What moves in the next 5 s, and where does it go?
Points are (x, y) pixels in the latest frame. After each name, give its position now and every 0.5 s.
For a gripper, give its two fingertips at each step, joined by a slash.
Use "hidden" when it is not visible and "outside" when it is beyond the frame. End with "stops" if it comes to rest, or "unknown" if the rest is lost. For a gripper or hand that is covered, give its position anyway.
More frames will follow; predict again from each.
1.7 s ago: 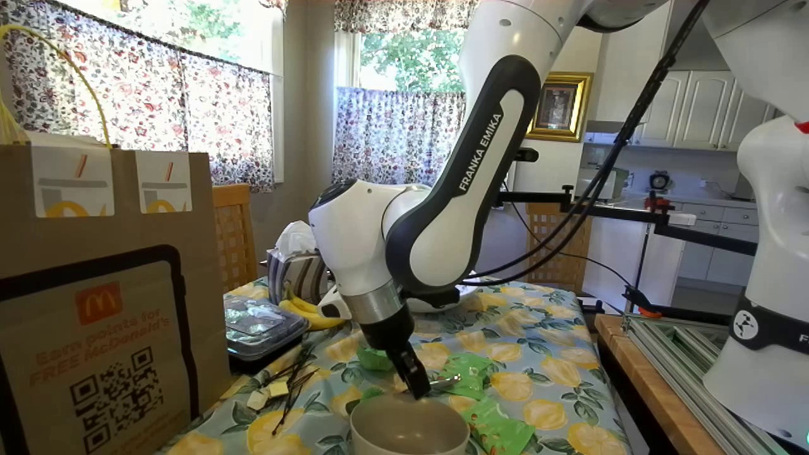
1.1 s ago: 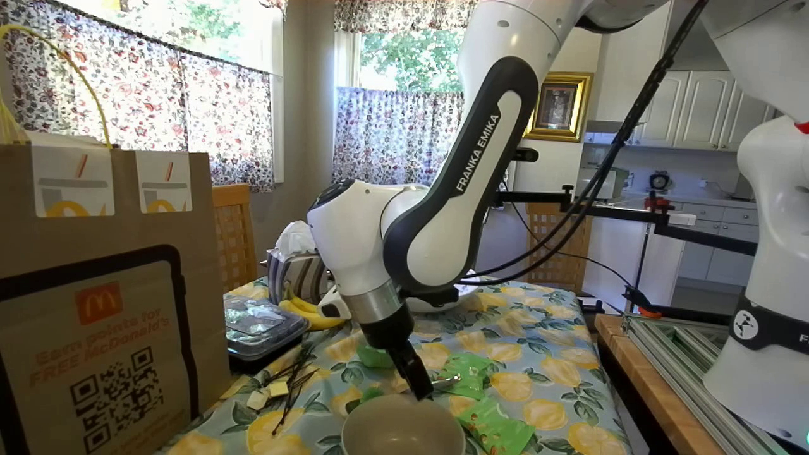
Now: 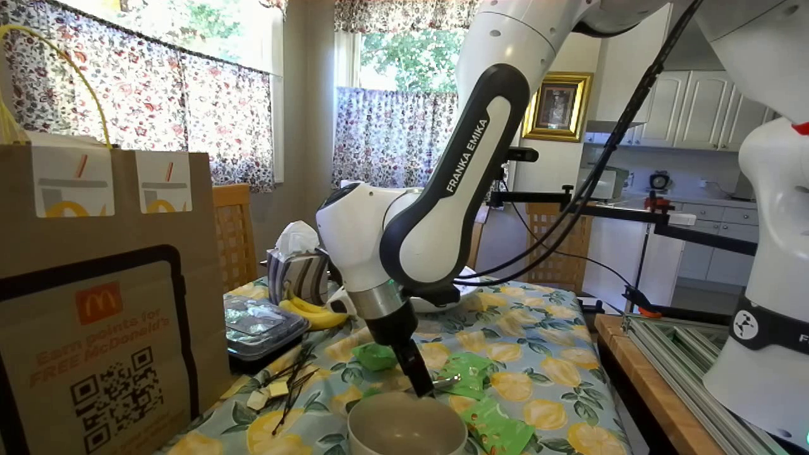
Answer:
metal spoon: (407, 391) (407, 391) (407, 392) (407, 390) (406, 389) (404, 384) (401, 371) (403, 355) (405, 344) stops
green spiky ball: (372, 398) (372, 398) (372, 398) (368, 393) (366, 391) (364, 387) (363, 374) (367, 357) (369, 346) (369, 347) (371, 360)
gripper: (410, 367)/(428, 400) (411, 363)/(427, 395) (413, 371)/(426, 397) (420, 385)/(424, 392) (420, 385)/(423, 391) (418, 381)/(421, 388) (413, 367)/(416, 373) (416, 350)/(419, 356) (418, 340)/(422, 346) (419, 336)/(423, 342) (421, 342)/(426, 348)

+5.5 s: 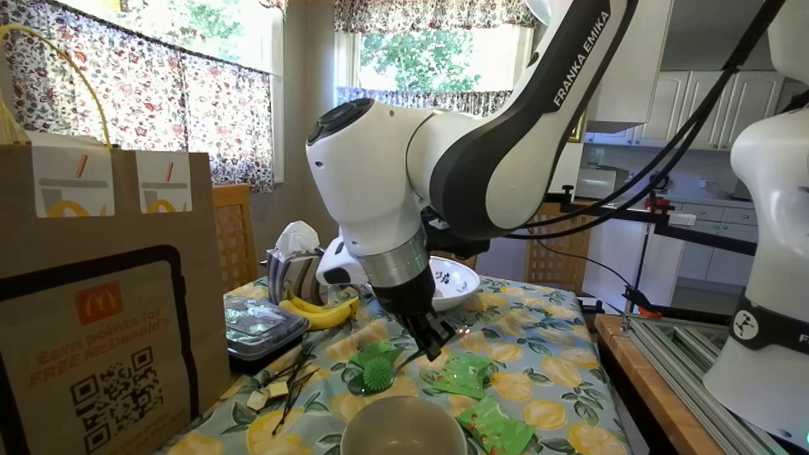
metal spoon: (412, 359) (418, 367) (429, 371) (429, 364) (425, 366) (421, 367) (420, 368) (421, 387) (417, 411) (413, 431) (411, 440)
green spiky ball: (378, 373) (390, 388) (404, 397) (397, 402) (429, 445) hidden (429, 452) hidden hidden hidden hidden
gripper: (425, 347)/(432, 353) (433, 351)/(441, 357) (444, 349)/(453, 354) (443, 337)/(452, 340) (433, 340)/(442, 343) (428, 337)/(437, 340) (426, 338)/(435, 340) (430, 348)/(440, 351) (431, 358)/(441, 360) stops

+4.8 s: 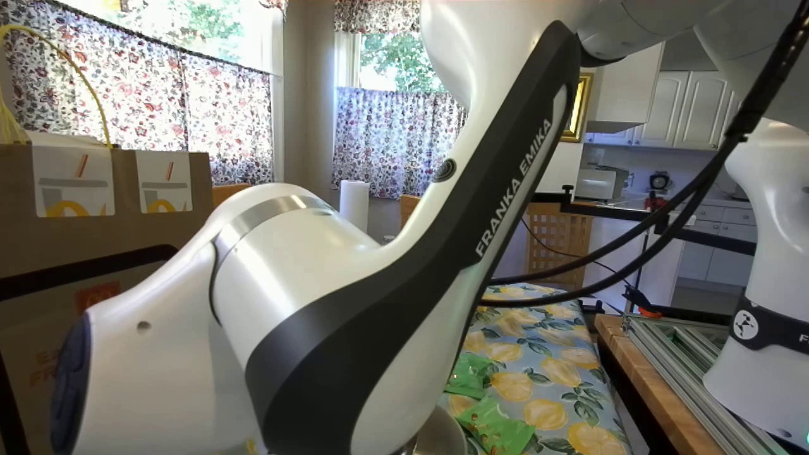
gripper: (422, 361)/(432, 364) (426, 360)/(436, 363) (421, 371)/(431, 374) (414, 371)/(423, 375) (416, 370)/(426, 375) (414, 379)/(424, 383) (407, 384)/(416, 389) (408, 377)/(417, 383) (419, 369)/(429, 373) stops

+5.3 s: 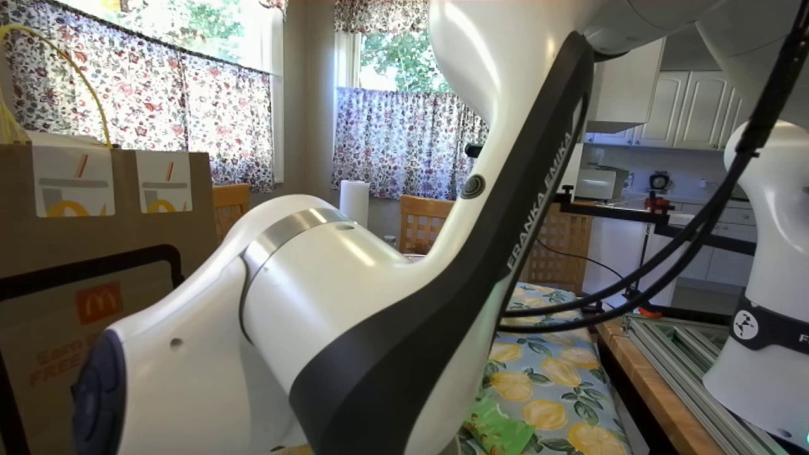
metal spoon: hidden hidden hidden hidden hidden hidden hidden hidden (391, 427) (400, 396) (413, 372)
gripper: (419, 362)/(429, 367) (425, 361)/(435, 365) (429, 365)/(439, 368) (425, 362)/(435, 366) (425, 353)/(435, 357) (425, 355)/(435, 359) (422, 362)/(432, 365) (409, 372)/(419, 377) (400, 382)/(410, 387) (406, 366)/(416, 372) (430, 345)/(440, 350)

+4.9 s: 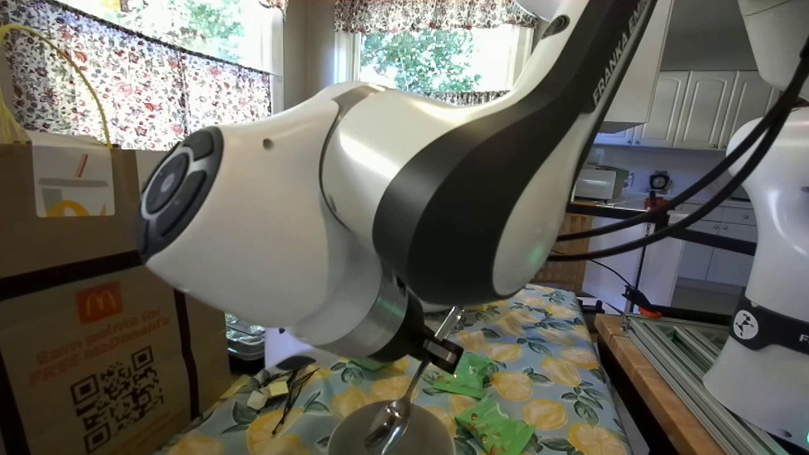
metal spoon: (415, 378) (411, 359) (413, 352) (417, 359) (420, 367) (417, 374) (411, 376) (408, 380) (407, 386) stops
gripper: (426, 348)/(436, 353) (429, 335)/(436, 343) (433, 344)/(437, 352) (437, 348)/(439, 355) (438, 365)/(439, 372) (432, 371)/(434, 377) (427, 373)/(429, 380) (425, 376)/(427, 382) (424, 370)/(428, 387) (421, 358)/(431, 394) (442, 341)/(452, 379)

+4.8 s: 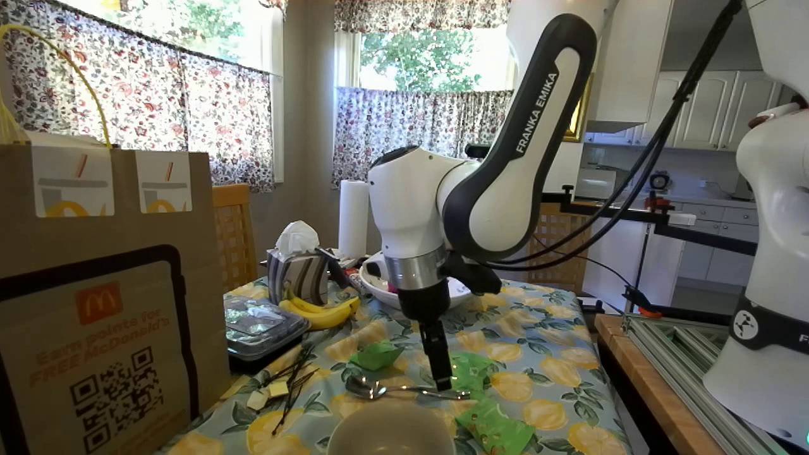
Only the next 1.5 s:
gripper: (434, 348)/(444, 386) (440, 329)/(453, 370) (430, 326)/(445, 369) (439, 344)/(457, 386)

